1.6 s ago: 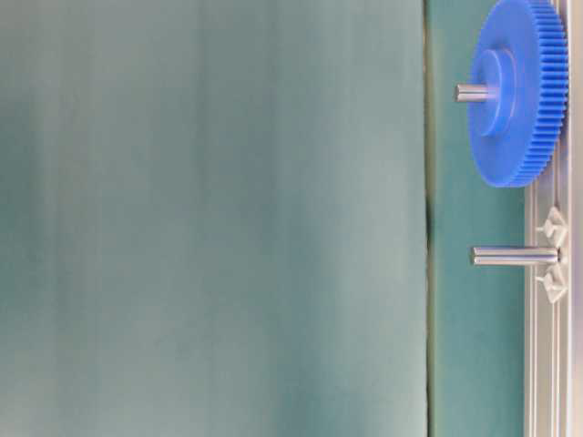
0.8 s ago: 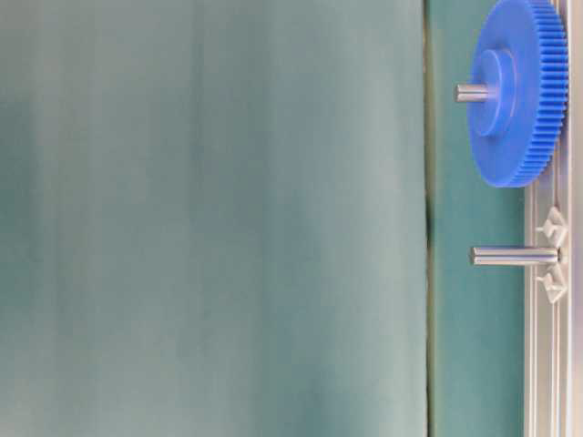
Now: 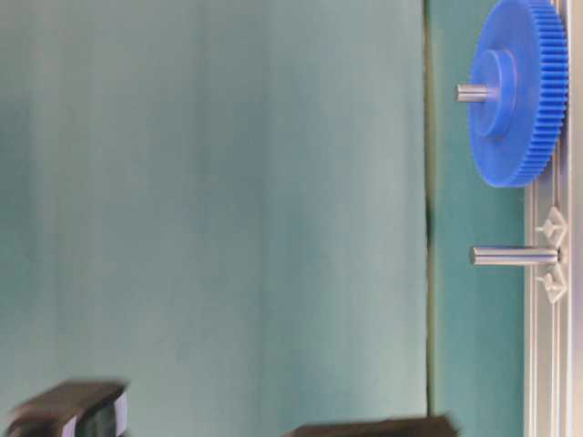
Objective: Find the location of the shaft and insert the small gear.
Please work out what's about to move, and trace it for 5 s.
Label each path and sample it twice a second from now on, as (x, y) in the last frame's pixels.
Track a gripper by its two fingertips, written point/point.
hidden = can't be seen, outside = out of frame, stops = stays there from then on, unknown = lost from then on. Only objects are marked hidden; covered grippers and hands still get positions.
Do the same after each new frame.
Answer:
small blue gear: hidden hidden hidden hidden hidden hidden hidden hidden hidden (537, 266) (465, 245)
black robot gripper: (469, 435)/(454, 424) outside outside outside outside outside outside outside outside (543, 277)/(517, 263) (463, 253)/(441, 243)

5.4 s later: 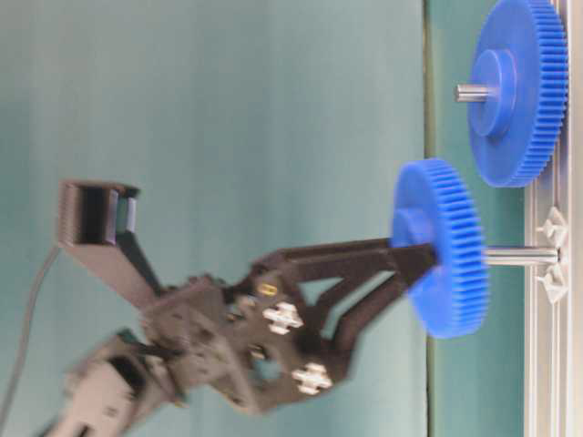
small blue gear: (441, 248) (379, 250) (475, 255) (474, 228) (468, 257) (484, 256) (507, 256) (537, 256) stops
black robot gripper: (435, 255)/(417, 246) (367, 259)/(354, 249) (474, 259)/(455, 248) (468, 227)/(452, 219) (466, 262)/(450, 252) (481, 261)/(463, 252) (496, 287)/(465, 270) (462, 313)/(425, 289) (344, 293)/(326, 275) (306, 356)/(296, 329) (271, 414)/(267, 378)

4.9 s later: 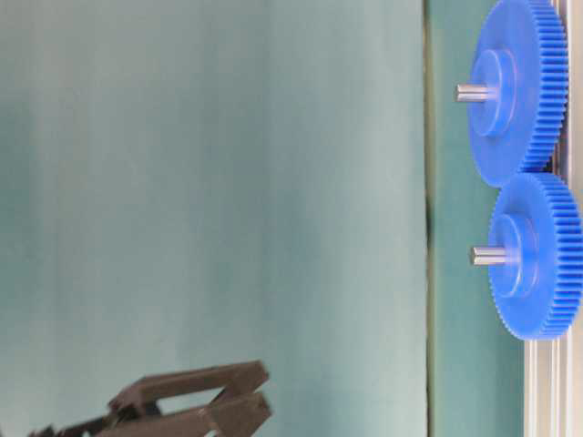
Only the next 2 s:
black robot gripper: (270, 408)/(266, 371) (276, 435)/(270, 401) outside outside outside

